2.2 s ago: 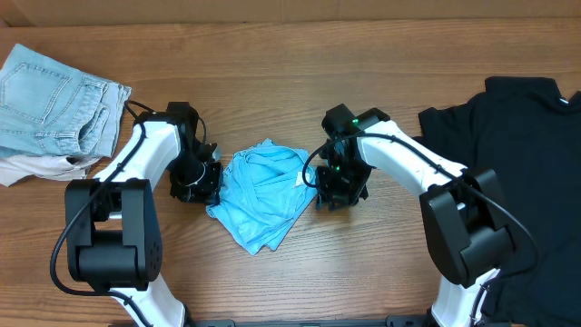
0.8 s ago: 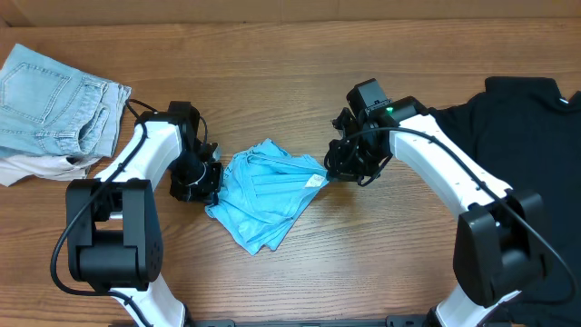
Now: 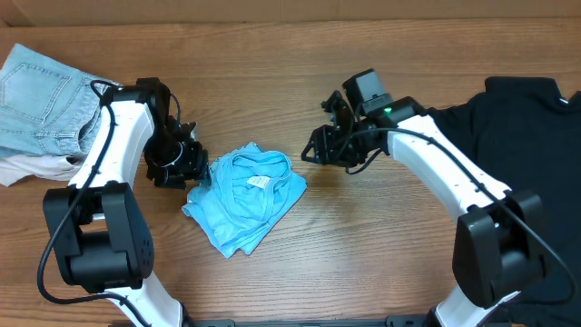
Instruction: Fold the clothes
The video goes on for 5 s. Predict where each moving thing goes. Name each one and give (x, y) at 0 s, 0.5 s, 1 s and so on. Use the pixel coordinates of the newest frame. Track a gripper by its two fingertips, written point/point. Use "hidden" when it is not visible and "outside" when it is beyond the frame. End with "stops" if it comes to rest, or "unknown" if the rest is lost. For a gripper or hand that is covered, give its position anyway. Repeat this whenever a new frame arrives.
light blue shirt: (244, 196) (244, 196) (244, 196) (243, 196) (244, 198) (246, 201) (248, 201) (250, 201) (253, 201) (252, 204) (249, 216)
robot's left gripper: (186, 188)/(210, 184) (200, 162)/(221, 159) (224, 164)/(246, 167) (227, 161)/(237, 162) (228, 178)/(228, 178) (247, 197)/(249, 198) (219, 206)/(240, 209) (213, 234)/(213, 234) (196, 230)/(197, 230) (199, 225)/(224, 219) (207, 247)/(208, 247)
robot's right gripper: (303, 159)/(319, 160) (275, 184)/(287, 185) (306, 205)/(307, 205) (307, 204)/(307, 204) (309, 202)/(309, 202) (315, 194)/(323, 196) (299, 178)/(316, 180) (295, 172)/(315, 174) (299, 178)/(301, 178) (310, 179)/(311, 179) (306, 180)/(308, 181)

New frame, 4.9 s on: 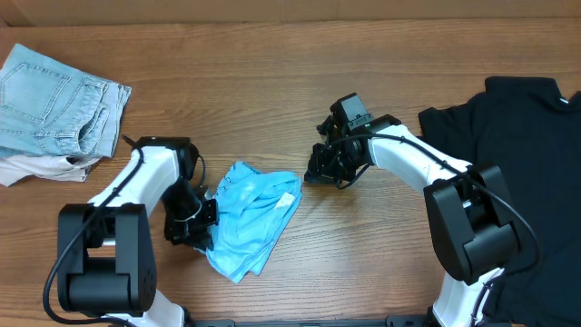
light blue shirt: (249, 216) (250, 216) (251, 200) (249, 151) (248, 153) (253, 167) (254, 180) (255, 183) (259, 191) (220, 145) (111, 96)
robot's left gripper: (209, 250)/(210, 250) (188, 240)/(227, 227) (224, 227)/(224, 227) (202, 152)/(227, 138) (192, 125)/(227, 118) (229, 172)/(233, 170) (218, 163)/(247, 155) (240, 167)/(260, 167) (256, 183)/(269, 180) (230, 155)/(232, 155) (87, 59)/(89, 57)
robot's right gripper: (306, 180)/(308, 180) (296, 186)/(312, 190) (294, 185)/(311, 189) (291, 179)/(307, 181) (288, 174)/(305, 176) (290, 177)/(307, 179) (293, 179)/(301, 180) (287, 191)/(291, 192) (287, 191)/(291, 192) (304, 177)/(307, 178) (309, 167)/(313, 167)

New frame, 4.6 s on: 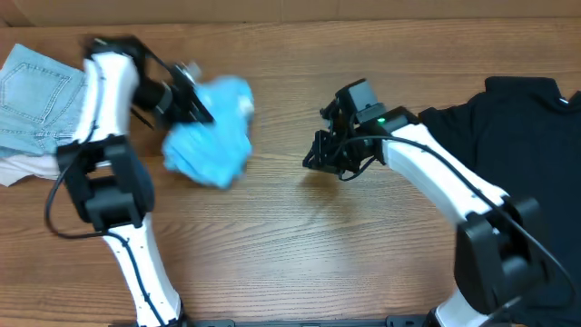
light blue shirt: (211, 134) (86, 87) (55, 88) stops
robot's left gripper: (211, 124)/(213, 124) (58, 60)/(60, 58) (52, 114)/(59, 85) outside/(10, 71) (135, 62)/(191, 86) (140, 98)/(208, 139) (142, 95)/(209, 135) stops
robot's right gripper: (304, 167)/(308, 168) (309, 167)/(313, 168) (312, 172)/(316, 173) (314, 172)/(318, 172) (350, 128)/(394, 124) (376, 150)/(424, 141) (385, 138)/(442, 122) (437, 157)/(496, 148) (411, 189)/(459, 182) (407, 189)/(453, 181) (407, 189)/(453, 181)

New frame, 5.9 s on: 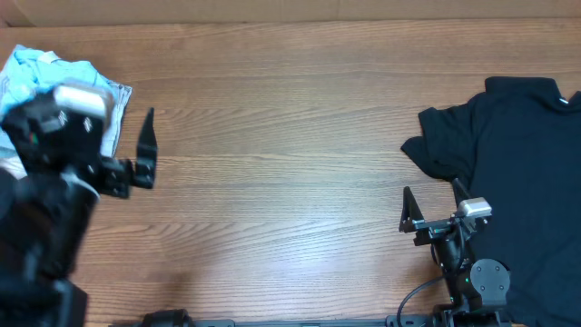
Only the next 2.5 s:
robot's left gripper: (67, 88)/(150, 110) (118, 169)/(183, 180) (147, 184)/(200, 193) (153, 187)/(203, 197) stops

